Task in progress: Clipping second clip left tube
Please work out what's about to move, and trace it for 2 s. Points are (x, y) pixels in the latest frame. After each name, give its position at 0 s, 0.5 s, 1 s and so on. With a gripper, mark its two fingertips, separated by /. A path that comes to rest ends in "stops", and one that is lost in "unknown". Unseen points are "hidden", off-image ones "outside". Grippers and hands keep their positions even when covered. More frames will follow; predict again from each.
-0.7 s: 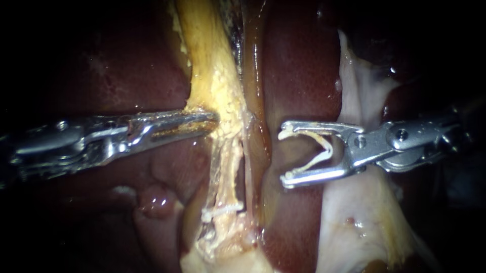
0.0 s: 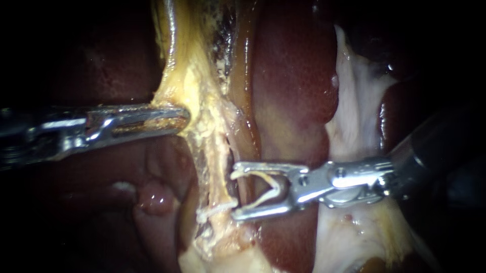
white surgical clip: (257, 187) (245, 187) (221, 222) (211, 219) (204, 217)
right gripper: (234, 167)/(234, 215) (225, 168)/(222, 213) (200, 202)/(201, 249) (188, 210)/(188, 234) (181, 215)/(181, 224)

